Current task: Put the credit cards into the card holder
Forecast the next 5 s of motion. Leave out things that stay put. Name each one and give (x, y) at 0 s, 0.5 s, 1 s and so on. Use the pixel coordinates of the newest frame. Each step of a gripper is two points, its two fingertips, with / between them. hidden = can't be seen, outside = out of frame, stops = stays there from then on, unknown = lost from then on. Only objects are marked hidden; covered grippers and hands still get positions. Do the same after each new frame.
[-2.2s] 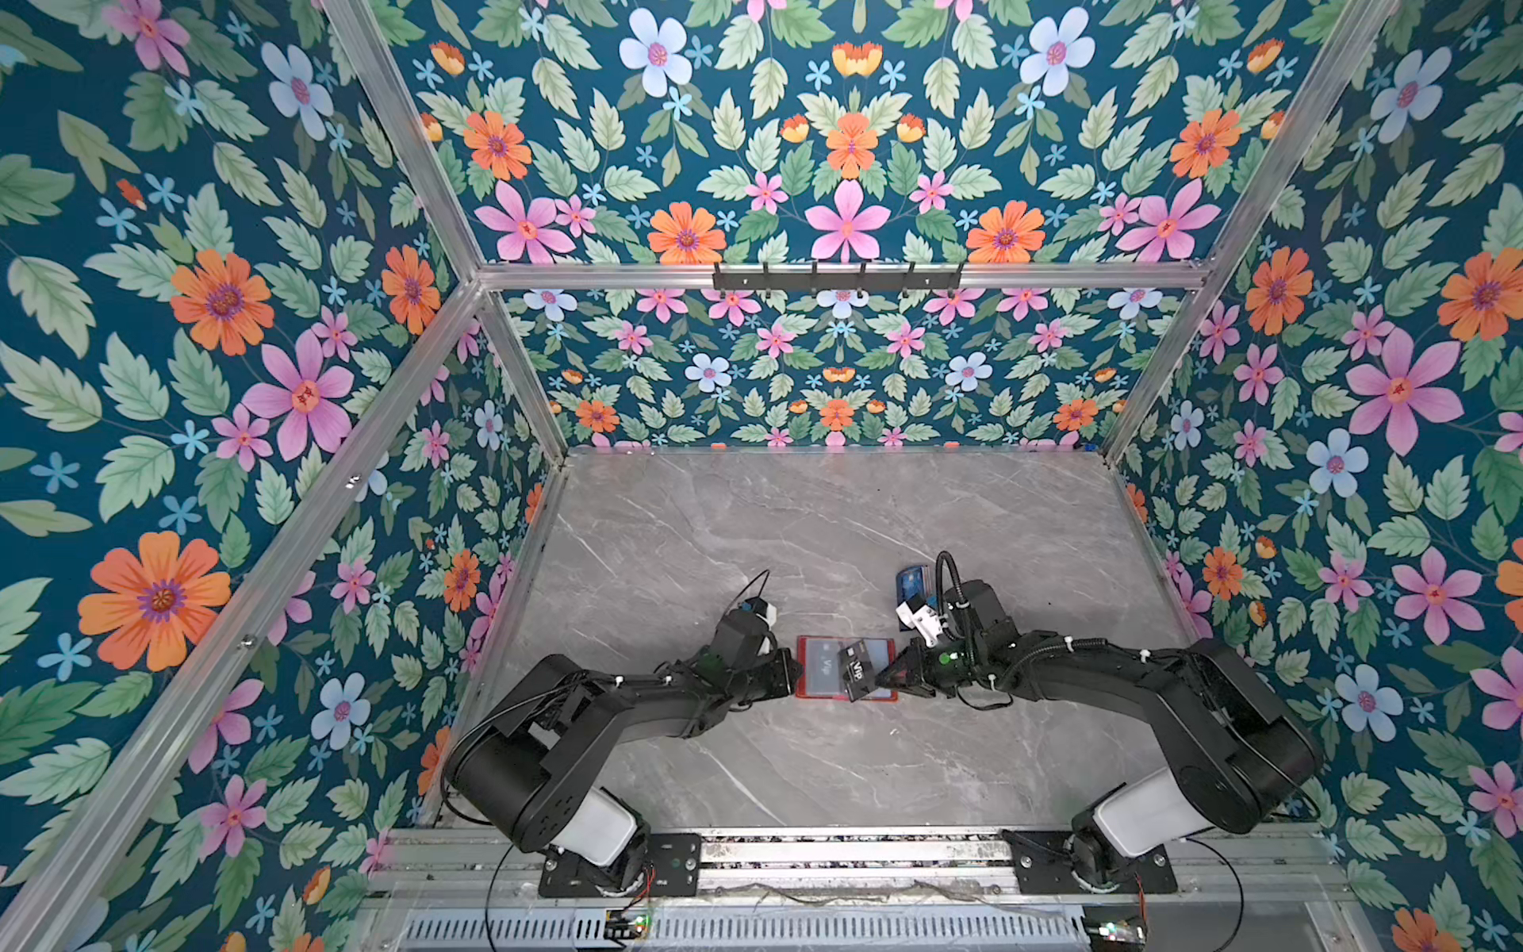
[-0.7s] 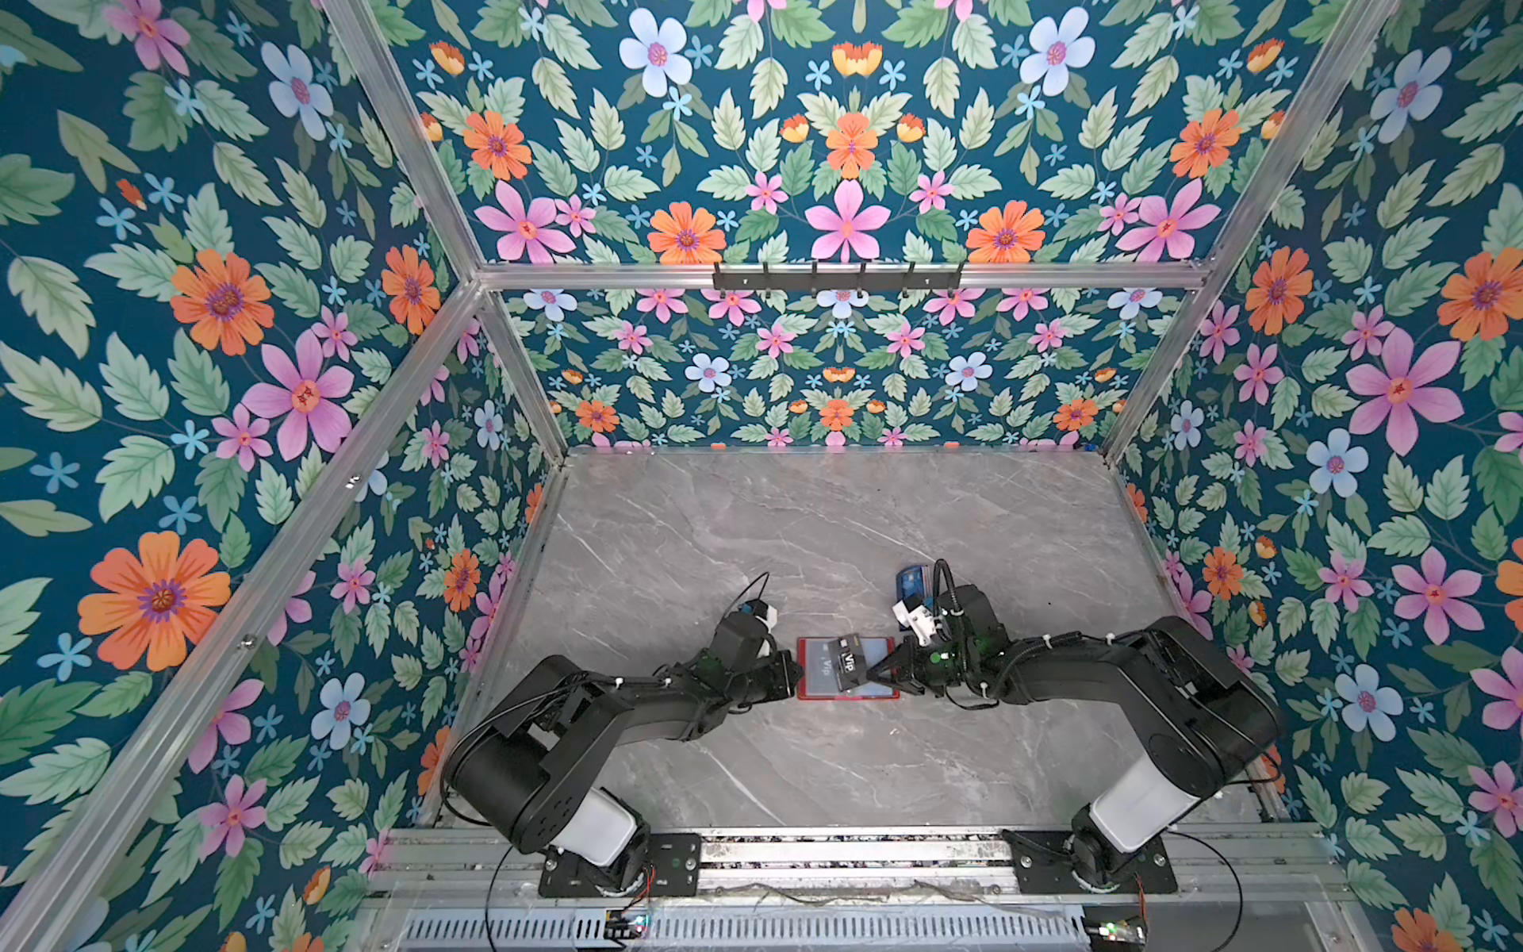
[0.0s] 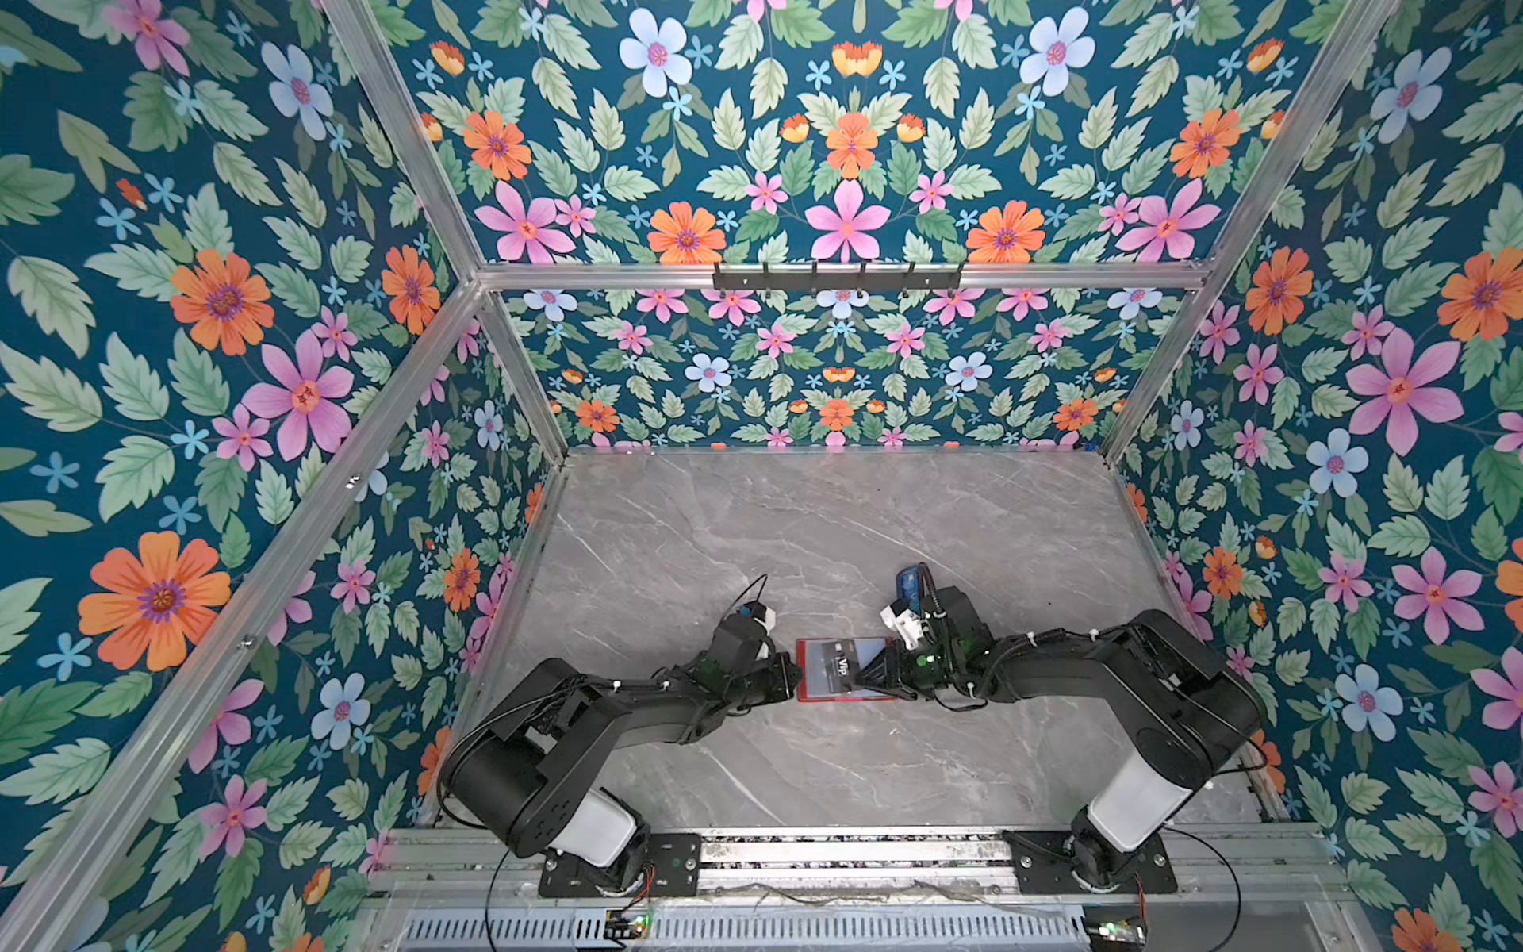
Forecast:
robot's right gripper: (856, 680)/(862, 683) (844, 671)/(867, 675) (861, 665)/(874, 665) (870, 674)/(874, 674) (855, 675)/(871, 673) (859, 673)/(875, 671) (865, 664)/(868, 663) (869, 658)/(878, 656) (860, 662)/(862, 662) stops

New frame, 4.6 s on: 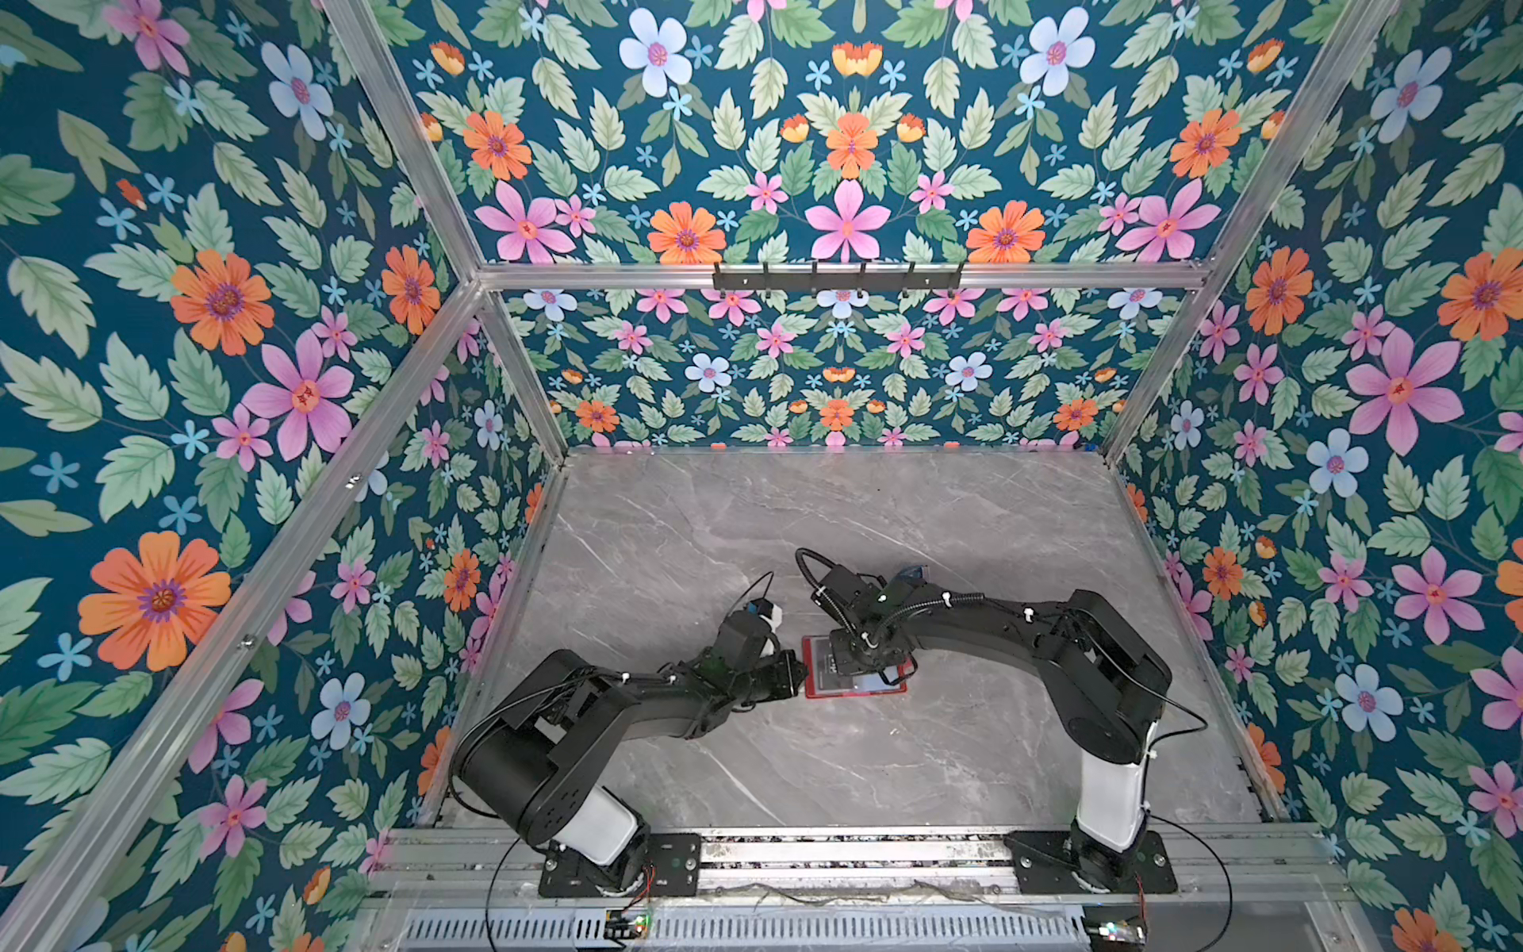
robot's left gripper: (801, 673)/(804, 673) (801, 673)/(804, 673) (791, 663)/(798, 663) (834, 663)/(842, 664) (852, 658)/(861, 659) (858, 660)/(866, 661) (865, 663)/(870, 664) (865, 660)/(865, 660) (865, 661)/(865, 661) (845, 650)/(858, 651) (814, 646)/(825, 647)
robot's right gripper: (857, 662)/(857, 662) (847, 667)/(854, 666) (874, 666)/(881, 666) (890, 674)/(897, 675) (890, 679)/(897, 680) (890, 680)/(897, 681) (890, 680)/(897, 680) (897, 668)/(906, 669) (890, 669)/(897, 669) (865, 664)/(882, 665) (844, 667)/(854, 667)

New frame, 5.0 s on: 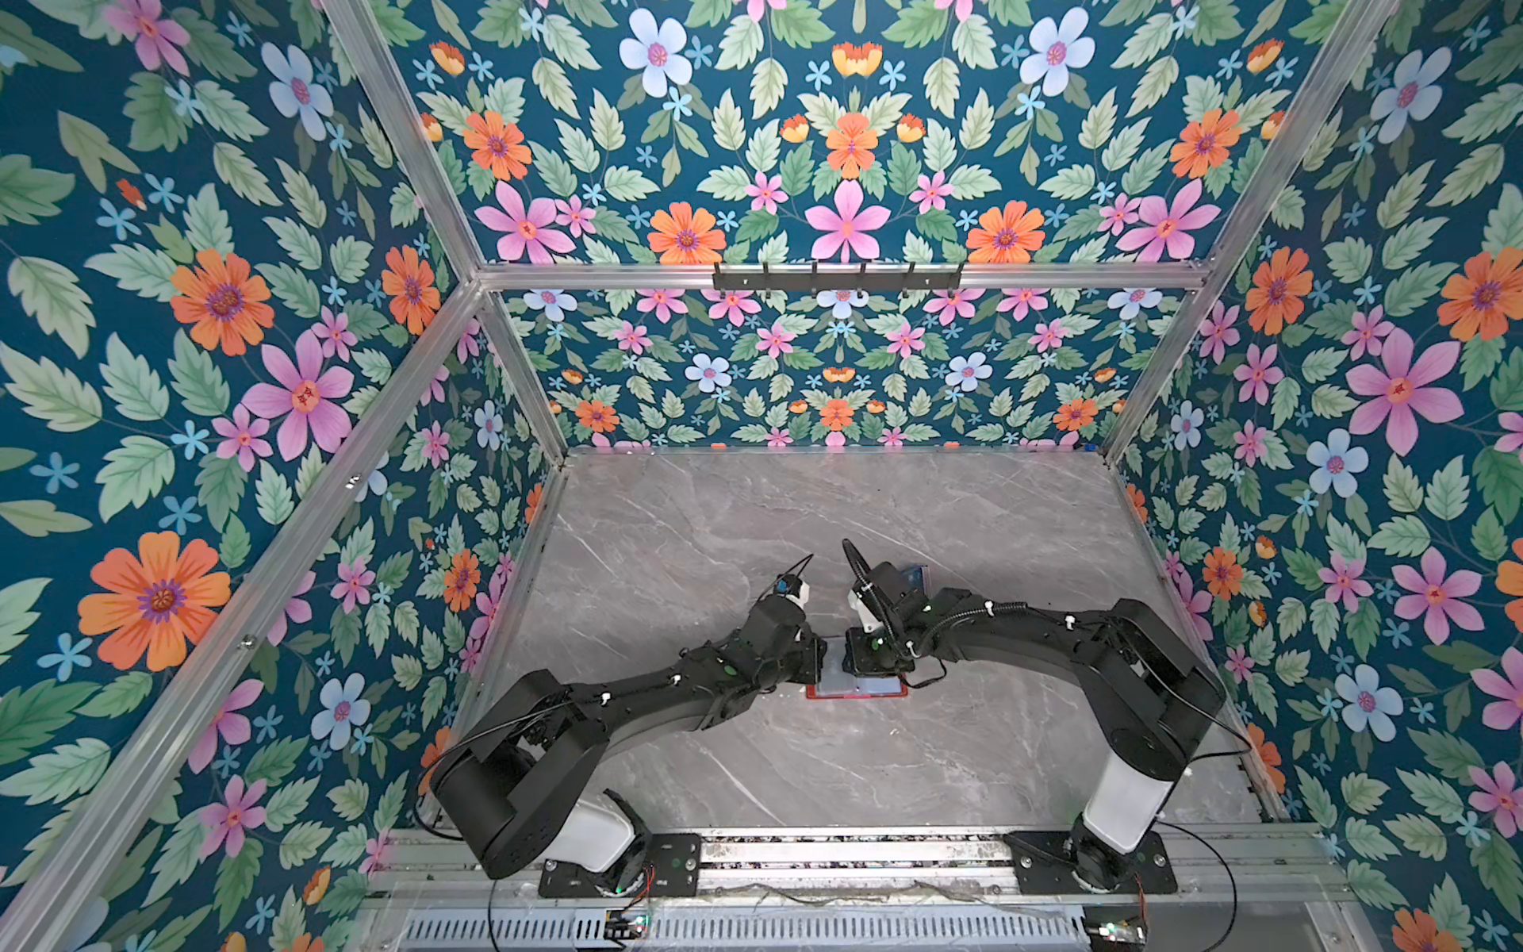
robot's left gripper: (814, 646)/(825, 647) (826, 663)/(834, 663) (838, 627)/(850, 629) (878, 593)/(892, 594) (890, 589)/(905, 590) stops
robot's right gripper: (844, 667)/(854, 667) (848, 667)/(854, 667) (887, 629)/(899, 630) (922, 600)/(943, 604) (920, 590)/(940, 593) (914, 589)/(933, 592) (915, 594)/(932, 596) (916, 596)/(932, 598) (921, 592)/(935, 594) stops

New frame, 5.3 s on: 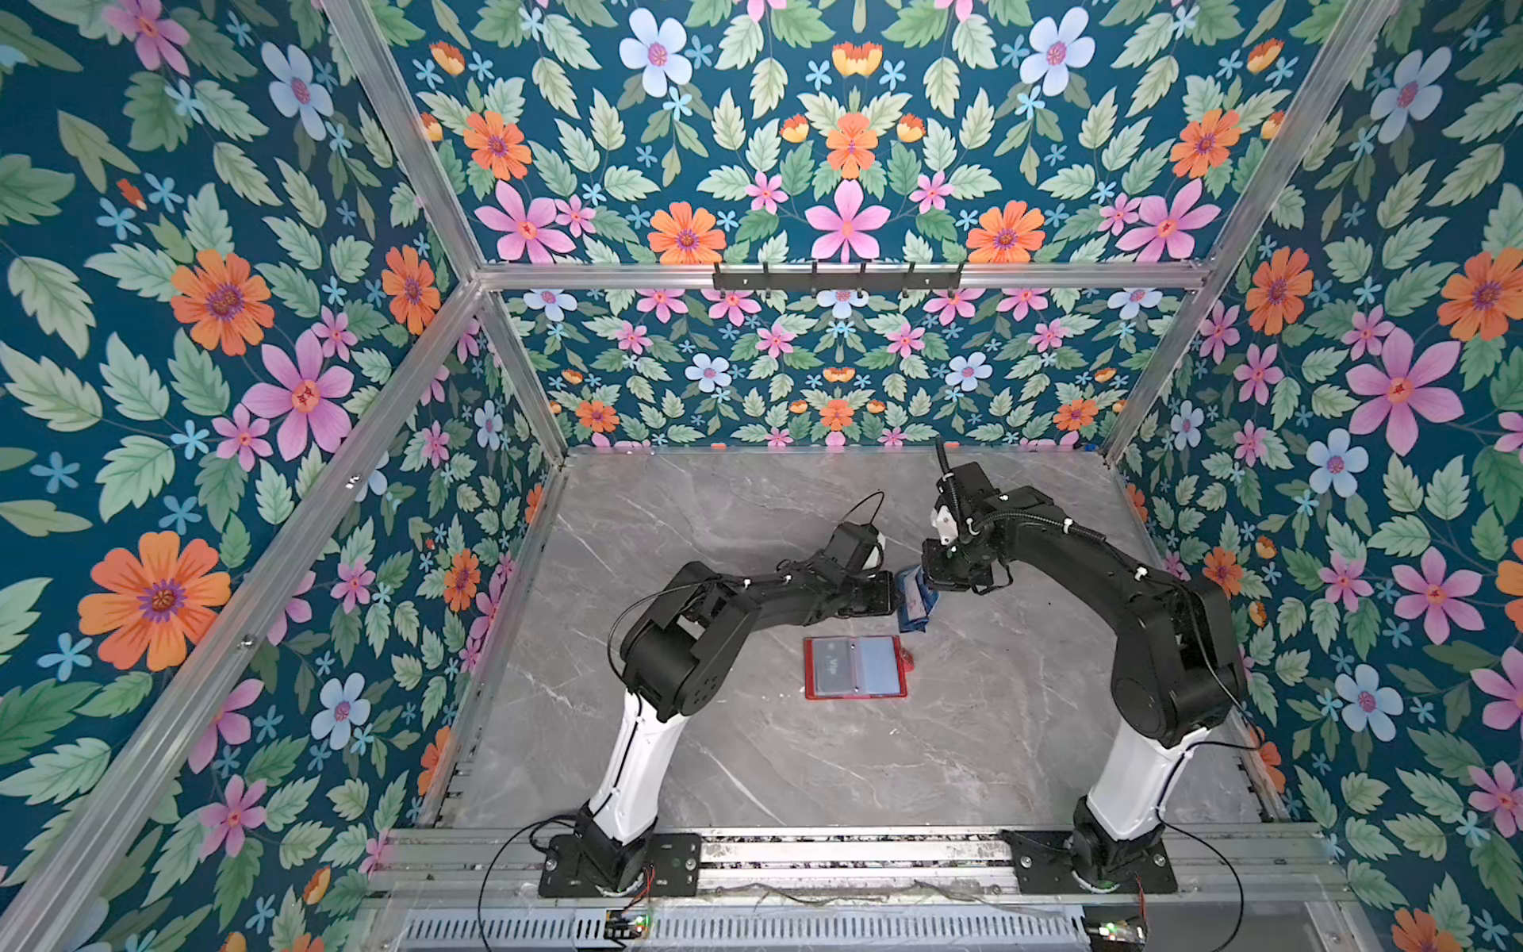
blue credit card: (923, 590) (920, 604) (908, 621) (881, 645) (870, 657) (865, 663) (862, 664) stops
robot's left gripper: (893, 598)/(902, 597) (887, 581)/(903, 581) (815, 623)/(832, 624) (793, 664)/(810, 664) (798, 671)/(814, 670) stops
robot's right gripper: (931, 585)/(931, 585) (934, 582)/(934, 582) (907, 626)/(908, 626) (885, 649)/(885, 649) (874, 660)/(874, 660) (871, 664)/(871, 664) stops

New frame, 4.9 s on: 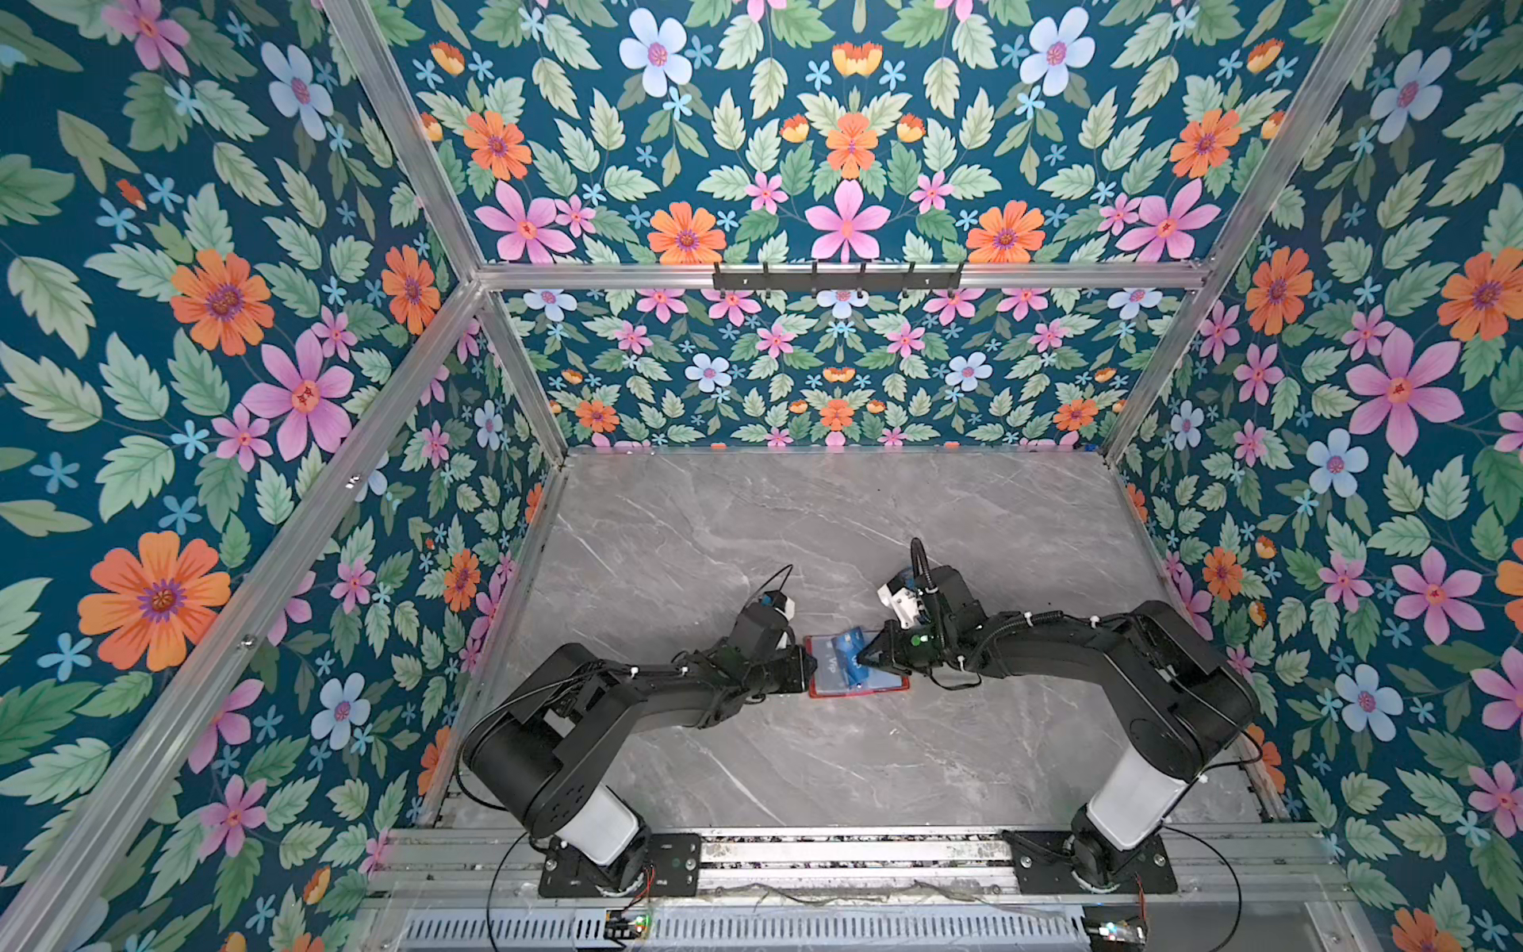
robot's left gripper: (805, 667)/(814, 666) (807, 667)/(807, 667) (807, 669)/(807, 669) (807, 670)/(807, 670) (807, 670)/(807, 670) (807, 670)/(807, 670) (807, 670)/(807, 670) (807, 670)/(807, 670) (806, 670)/(806, 670) (795, 649)/(814, 650) (841, 656)/(855, 657)
robot's right gripper: (859, 659)/(859, 659) (857, 662)/(857, 662) (851, 664)/(862, 668) (856, 660)/(881, 662) (873, 658)/(879, 658) (873, 662)/(875, 662) (858, 662)/(870, 661) (853, 664)/(872, 662) (868, 664)/(887, 662) (886, 672)/(897, 671) (887, 673)/(896, 673)

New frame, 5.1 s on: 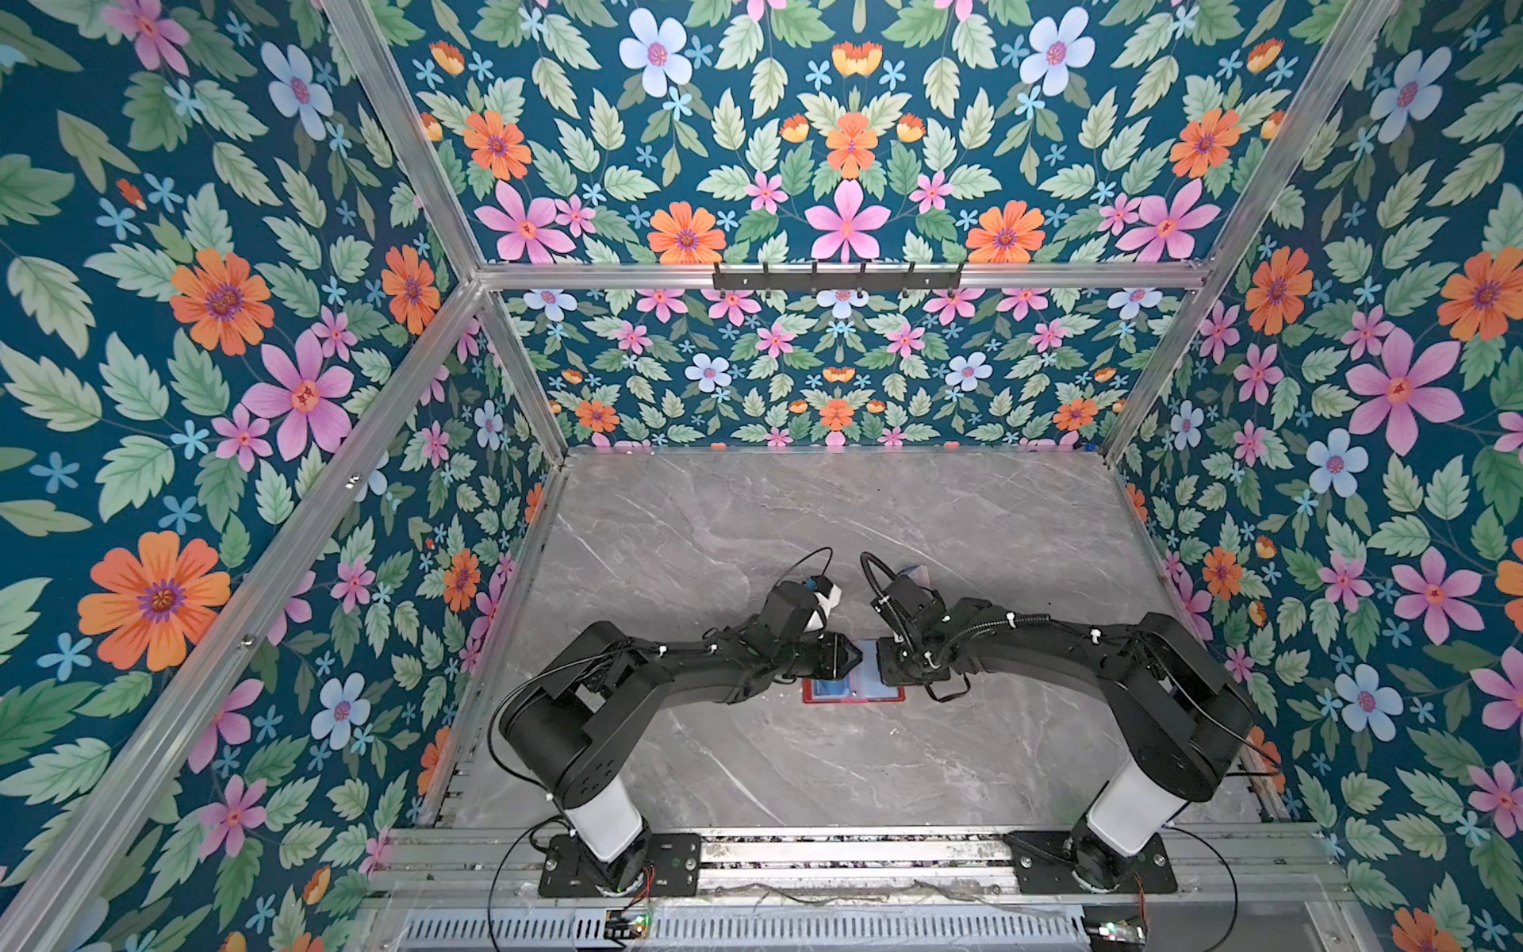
robot's left gripper: (848, 656)/(861, 656) (858, 660)/(867, 660) (867, 662)/(867, 662) (865, 658)/(865, 658) (862, 659)/(862, 659) (861, 659)/(861, 659) (820, 642)/(834, 643) (822, 662)/(829, 664) (828, 648)/(837, 649) (859, 599)/(872, 600) (893, 586)/(907, 587)
robot's right gripper: (887, 674)/(896, 673) (887, 674)/(896, 673) (887, 673)/(896, 673) (890, 664)/(897, 664) (897, 665)/(899, 665) (882, 667)/(889, 667) (849, 663)/(862, 664) (841, 670)/(846, 670) (866, 641)/(872, 641) (920, 606)/(935, 608) (928, 586)/(951, 589)

